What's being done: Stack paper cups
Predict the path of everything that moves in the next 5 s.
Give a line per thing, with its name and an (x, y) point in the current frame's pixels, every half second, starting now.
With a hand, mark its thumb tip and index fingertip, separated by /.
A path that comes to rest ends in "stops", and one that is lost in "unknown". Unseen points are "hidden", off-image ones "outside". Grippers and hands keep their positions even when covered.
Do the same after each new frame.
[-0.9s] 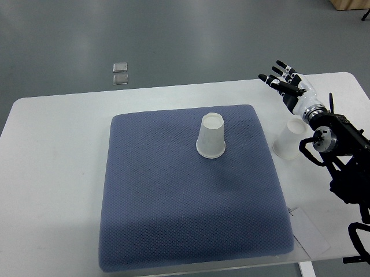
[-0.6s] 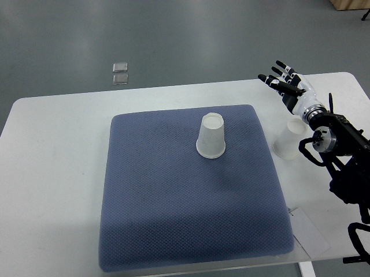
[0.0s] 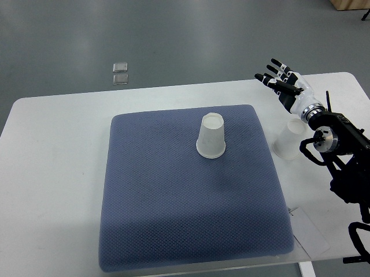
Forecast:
white paper cup: (290, 140) (290, 140) (290, 140) (290, 140) (290, 140) (290, 140) (289, 139) (287, 116) (258, 62) (218, 86) (214, 103)
five-fingered robot hand: (269, 82)/(256, 76) (275, 81)/(261, 74) (287, 75)/(272, 69) (292, 97)/(273, 83) (297, 120)/(274, 98) (302, 142)/(275, 112) (297, 141)/(278, 121) (293, 118)/(279, 104) (267, 65)/(249, 49) (228, 87)/(207, 75) (224, 104)/(202, 94)

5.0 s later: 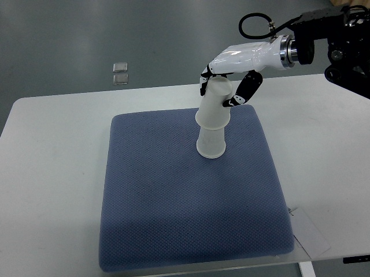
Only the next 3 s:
white paper cup: (214, 103) (214, 107) (213, 111) (213, 115) (210, 132) stops
five-fingered robot hand: (224, 104)/(202, 94) (223, 108)/(201, 98) (222, 112)/(201, 102) (221, 116)/(201, 106) (234, 109)/(201, 75) (260, 73)/(244, 36) (288, 67)/(273, 65)

